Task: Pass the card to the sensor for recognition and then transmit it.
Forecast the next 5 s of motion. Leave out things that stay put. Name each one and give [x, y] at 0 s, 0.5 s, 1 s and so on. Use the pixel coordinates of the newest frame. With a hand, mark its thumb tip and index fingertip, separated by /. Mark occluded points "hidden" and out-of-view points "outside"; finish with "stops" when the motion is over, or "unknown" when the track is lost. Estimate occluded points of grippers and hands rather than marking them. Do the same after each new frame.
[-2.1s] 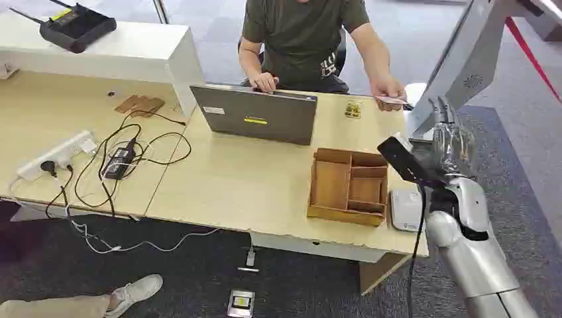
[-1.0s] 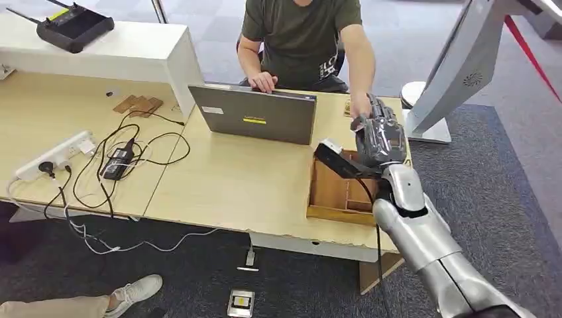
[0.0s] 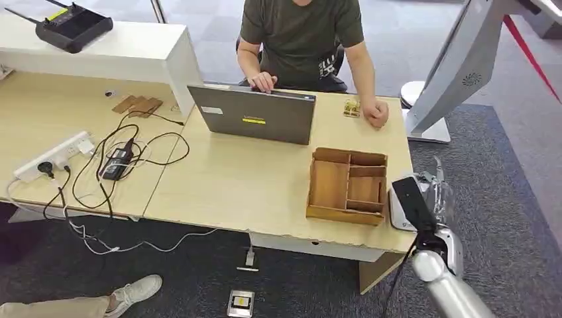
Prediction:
white ID card: [421, 184] [405, 195] [401, 199] [405, 195] [396, 175] [372, 148] [362, 134] [352, 120] [350, 83] [338, 90] [329, 104]
robot hand: [415, 187]/[420, 177] [400, 200]/[407, 194] [398, 205]/[407, 200] [401, 200]/[406, 193] [391, 181]/[391, 167] [369, 156]/[368, 142] [363, 144]/[365, 130] [357, 133]/[363, 117] [369, 134]/[383, 101] [361, 205]/[371, 150] [341, 229]/[349, 175]
human hand on the right: [373, 114]/[372, 122] [370, 114]/[369, 122] [370, 114]/[369, 122] [369, 114]/[368, 122] [369, 113]/[368, 121] [365, 111]/[364, 120] [354, 106]/[355, 116] [343, 101]/[346, 113] [343, 85]/[350, 89] [337, 90]/[343, 95] [326, 99]/[332, 110]

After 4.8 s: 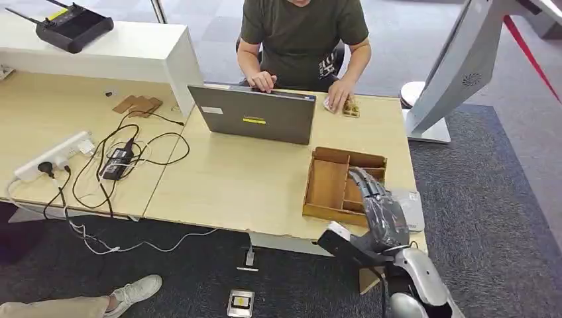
brown card: hidden hidden hidden hidden hidden hidden hidden hidden hidden [360, 209] [359, 174]
robot hand: [342, 228]/[350, 170] [338, 232]/[349, 183] [345, 230]/[357, 184] [350, 227]/[364, 182] [351, 226]/[366, 182] [352, 225]/[368, 181] [354, 221]/[370, 182] [357, 216]/[362, 194] [358, 215]/[358, 200] [359, 215]/[358, 200] [358, 179]/[355, 165]
human hand on the right: [328, 102]/[334, 111] [321, 95]/[330, 108] [342, 101]/[350, 112] stops

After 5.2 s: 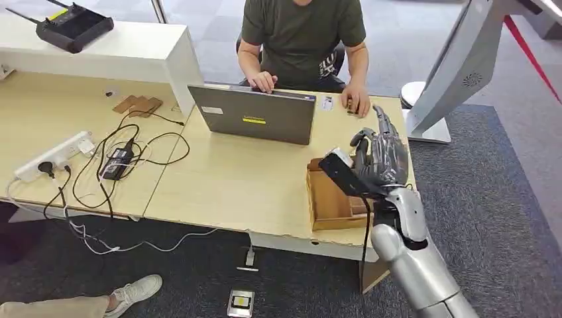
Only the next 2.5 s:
brown card: [358, 151] [345, 136] [346, 137] [344, 119] [338, 89] [335, 105]
robot hand: [357, 156]/[352, 142] [346, 139]/[339, 130] [346, 141]/[341, 133] [356, 146]/[372, 119] [411, 178]/[467, 162] [426, 277]/[470, 281]
human hand on the right: [343, 104]/[353, 112] [334, 95]/[337, 105] [327, 122]/[335, 135] [336, 105]/[340, 118] [338, 84]/[342, 93] [332, 97]/[338, 105]

